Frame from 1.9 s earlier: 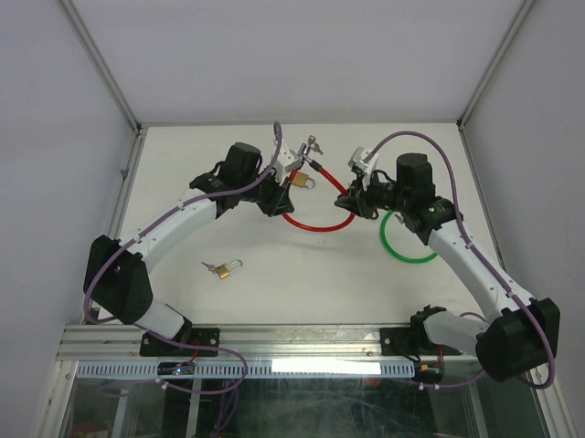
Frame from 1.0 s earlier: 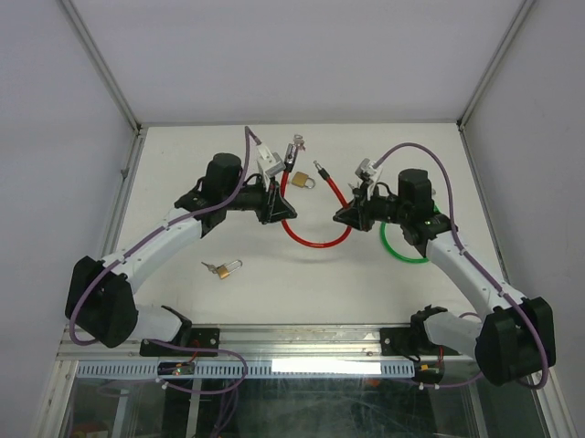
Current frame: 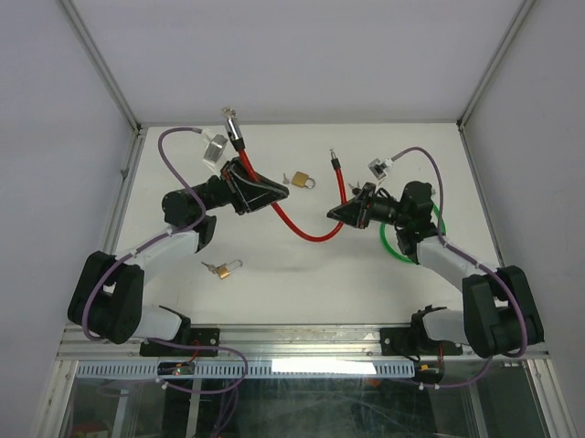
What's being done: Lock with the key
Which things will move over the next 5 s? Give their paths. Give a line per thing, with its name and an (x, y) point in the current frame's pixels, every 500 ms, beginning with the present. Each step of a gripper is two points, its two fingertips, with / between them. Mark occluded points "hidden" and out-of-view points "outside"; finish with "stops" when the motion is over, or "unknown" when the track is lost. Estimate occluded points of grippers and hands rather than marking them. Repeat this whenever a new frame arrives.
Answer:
red cable lock: (294, 190) (293, 187) (294, 174) (293, 184) (294, 195) (294, 195) (294, 196) (294, 197) (294, 201) (293, 205) (298, 213)
silver keys of the red cable lock: (229, 112) (249, 116) (250, 105) (273, 117) (292, 133) (292, 134) (291, 135) (293, 137) (295, 142) (299, 148) (315, 166)
robot's left gripper: (287, 189)/(286, 191) (282, 158)/(281, 161) (283, 150)/(283, 153) (290, 163)/(293, 165) (285, 167)/(288, 169) (285, 167)/(287, 169) (284, 167)/(287, 170) (284, 169)/(287, 171) (284, 175)/(287, 178) (278, 175)/(281, 178) (291, 187)/(293, 191)
robot's right gripper: (328, 212)/(329, 211) (323, 209)/(323, 210) (330, 193)/(331, 192) (310, 203)/(312, 200) (310, 208)/(312, 205) (314, 206)/(315, 203) (313, 206)/(315, 204) (314, 208)/(315, 206) (315, 214)/(316, 212) (314, 221)/(315, 219) (318, 223)/(319, 221)

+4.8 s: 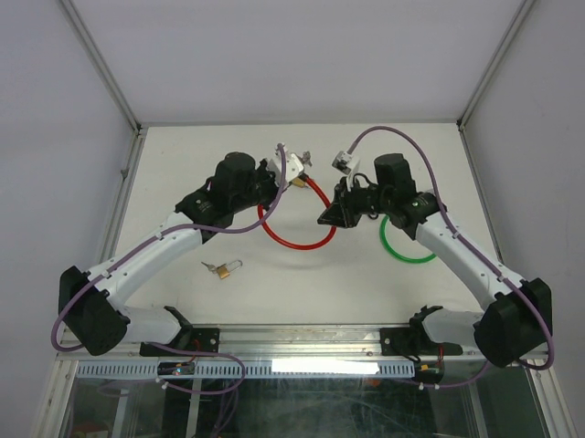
red cable lock: (296, 208) (301, 222) (305, 228) (309, 231) (313, 234) (313, 234) (311, 235) stops
silver keys of the red cable lock: (306, 158) (333, 181) (337, 192) (340, 197) (341, 202) (344, 208) (344, 210) (345, 211) (345, 213) stops
robot's left gripper: (287, 183)/(289, 187) (301, 198)/(303, 202) (303, 201)/(305, 204) (306, 204)/(308, 208) (308, 210)/(309, 213) (309, 212)/(310, 215) (309, 213)/(310, 216) stops
robot's right gripper: (318, 219)/(319, 217) (319, 232)/(320, 230) (320, 235)/(322, 233) (323, 238)/(325, 235) (324, 248)/(329, 236) (339, 241)/(345, 222) (361, 228)/(369, 211) (364, 199)/(369, 194) (351, 209)/(354, 208) (347, 212)/(350, 211) (350, 213)/(350, 213)

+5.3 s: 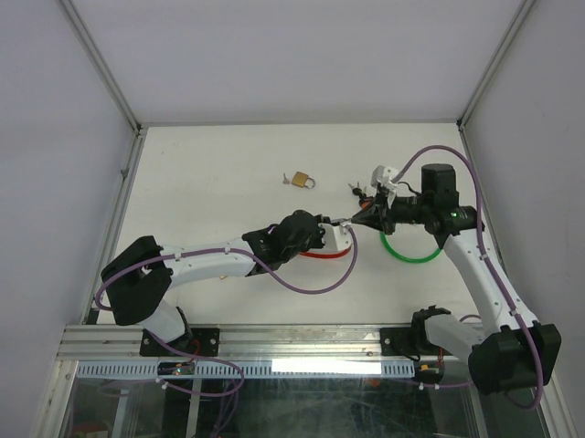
silver keys of the red cable lock: (349, 221) (350, 223) (349, 222) (349, 222) (349, 222) (349, 222) (349, 218) (348, 211) (347, 210) (341, 213) (331, 214)
robot's left gripper: (315, 219)/(316, 222) (314, 222)/(315, 226) (314, 222)/(315, 225) (314, 222)/(315, 225) (314, 222)/(315, 226) (314, 223)/(315, 226) (316, 225)/(317, 229) (321, 221)/(322, 225) (317, 226)/(318, 230) (311, 239)/(311, 242) (304, 241)/(304, 244)
robot's right gripper: (352, 219)/(353, 218) (352, 225)/(352, 224) (362, 229)/(361, 211) (361, 239)/(362, 214) (349, 229)/(349, 212) (348, 221)/(348, 220) (349, 220)/(349, 219) (353, 211)/(353, 211) (351, 211)/(351, 211) (355, 204)/(355, 204) (343, 222)/(343, 200)

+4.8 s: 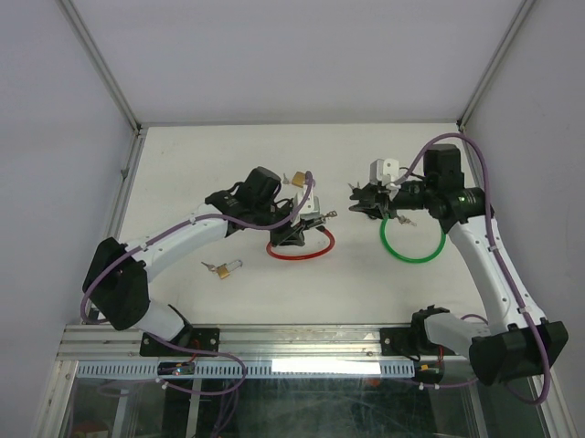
red cable lock: (301, 240) (300, 240) (300, 240) (300, 240) (301, 241) (304, 245) (303, 244) (297, 240) (290, 236) (267, 209) (238, 190)
silver keys of the red cable lock: (331, 214) (331, 214) (330, 216) (329, 217) (333, 218) (337, 220) (337, 220) (337, 215) (347, 208) (334, 223) (299, 232)
robot's left gripper: (304, 241)/(304, 244) (304, 241)/(305, 244) (304, 242)/(305, 245) (304, 242)/(305, 245) (309, 238)/(309, 242) (314, 247)/(313, 250) (316, 239)/(316, 242) (309, 233)/(309, 237) (306, 247)/(306, 249) (279, 203)/(280, 206) (228, 181)/(229, 180)
robot's right gripper: (350, 207)/(350, 198) (329, 228)/(327, 210) (327, 224)/(326, 213) (327, 219)/(326, 213) (334, 212)/(334, 212) (338, 219)/(338, 219) (342, 214)/(342, 214) (338, 213)/(338, 213) (352, 199)/(352, 199) (339, 221)/(339, 221) (291, 227)/(291, 227)

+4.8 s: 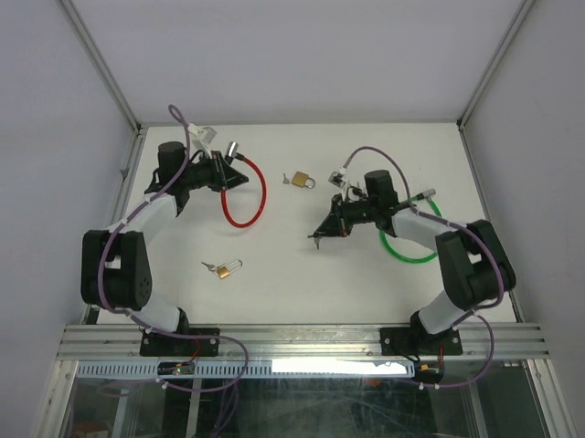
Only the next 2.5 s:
red cable lock: (243, 188) (227, 195) (223, 202) stops
silver keys of the red cable lock: (315, 239) (265, 219) (264, 226) stops
robot's left gripper: (246, 178)/(248, 178) (216, 185)/(219, 183) (181, 176)/(202, 168) (171, 163)/(198, 156) (181, 126)/(202, 126) (183, 124)/(204, 142)
robot's right gripper: (314, 234)/(314, 233) (263, 213)/(263, 213) (262, 214)/(269, 208) (301, 173)/(315, 149) (365, 155)/(392, 123) (384, 155)/(418, 127)

